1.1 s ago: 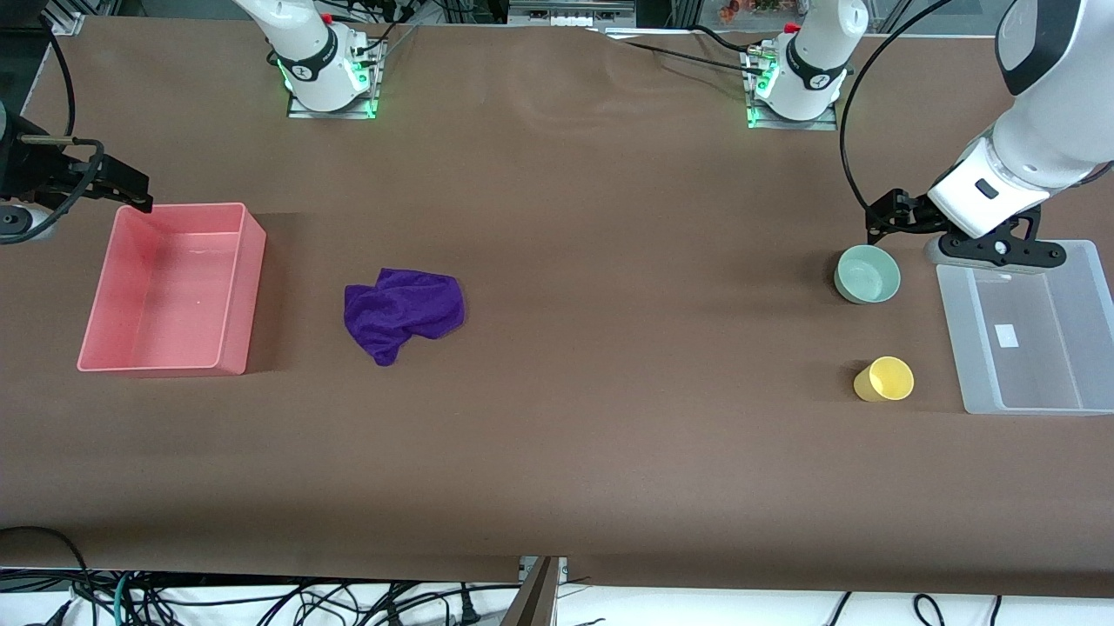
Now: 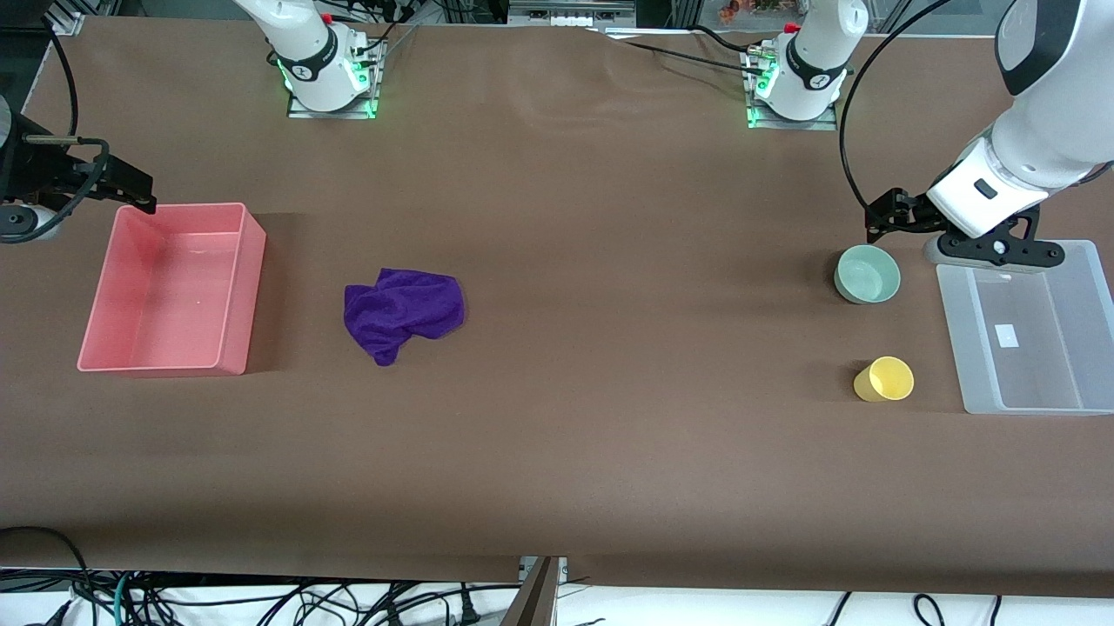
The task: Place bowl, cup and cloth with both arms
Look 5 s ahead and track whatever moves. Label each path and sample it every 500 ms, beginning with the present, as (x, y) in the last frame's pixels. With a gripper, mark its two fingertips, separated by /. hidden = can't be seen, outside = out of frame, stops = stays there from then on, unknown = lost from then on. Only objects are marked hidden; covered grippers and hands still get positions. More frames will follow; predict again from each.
purple cloth: (404, 311) (404, 311) (404, 311) (404, 311) (404, 311) (404, 311) (407, 311) (401, 313) (346, 308) (194, 273) (149, 271)
pale green bowl: (867, 275) (867, 275) (867, 275) (867, 275) (867, 275) (867, 275) (867, 275) (886, 278) (950, 276) (1013, 290) (1017, 313)
robot's left gripper: (872, 237)/(937, 244) (872, 235)/(937, 242) (873, 235)/(937, 242) (873, 235)/(937, 242) (908, 259)/(967, 269) (907, 289)/(954, 312) (885, 292)/(914, 316) (892, 308)/(894, 310) (973, 298)/(974, 299) (1048, 314)/(1049, 315) (1033, 342)/(1035, 346)
robot's right gripper: (73, 208)/(150, 207) (72, 208)/(149, 207) (71, 208)/(148, 207) (80, 221)/(155, 220) (223, 295)/(282, 284) (328, 322)/(375, 307) (354, 327)/(397, 310) (376, 326)/(389, 321) (330, 315)/(334, 314) (137, 265)/(141, 264) (115, 272)/(118, 271)

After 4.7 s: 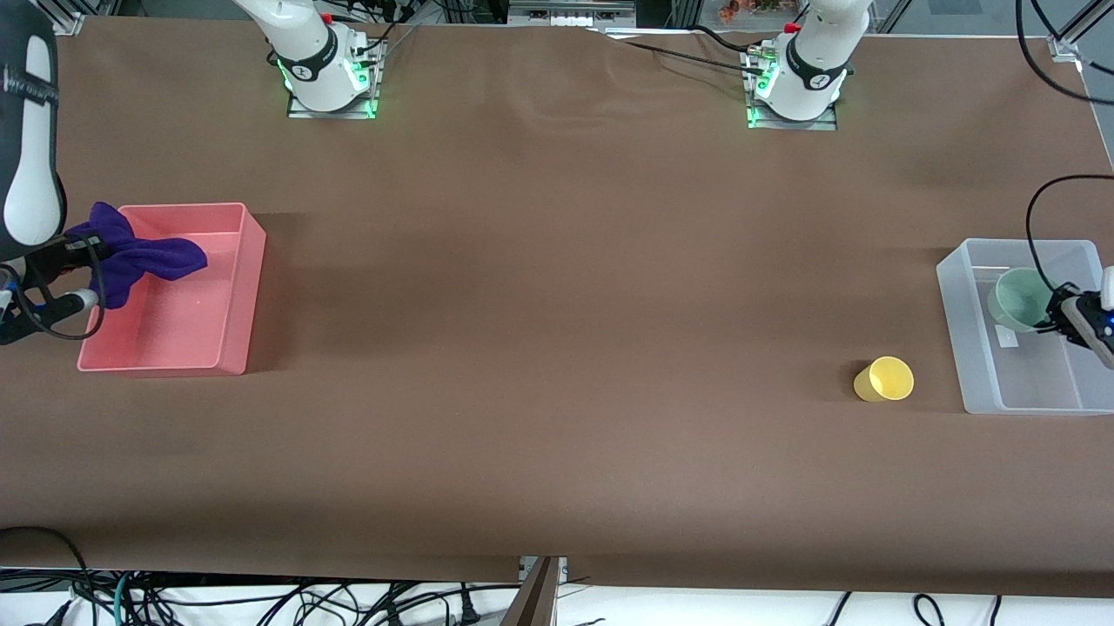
purple cloth: (132, 256) (159, 281) (172, 289) (184, 297) stops
pale green bowl: (1022, 301) (1013, 321) stops
yellow cup: (884, 379) (884, 379) (884, 379) (884, 379) (890, 375) (926, 357) (1004, 320) (1019, 319) stops
robot's left gripper: (1040, 327)/(1041, 329) (1035, 341)/(1046, 355) (1030, 316)/(1069, 359) (902, 359)/(947, 384) (891, 384)/(909, 392) (928, 365)/(930, 366) (1049, 327)/(1051, 329) (1059, 327)/(1061, 329) (1039, 319)/(1068, 342) (1046, 304)/(1096, 342) (950, 270)/(1011, 304)
robot's right gripper: (105, 256)/(108, 254) (125, 277)/(132, 274) (78, 277)/(125, 257) (59, 217)/(134, 200) (37, 200)/(116, 192) (54, 206)/(130, 200) (54, 207)/(131, 201) (53, 207)/(130, 201) (57, 209)/(134, 203) (67, 211)/(143, 204) (67, 211)/(143, 204)

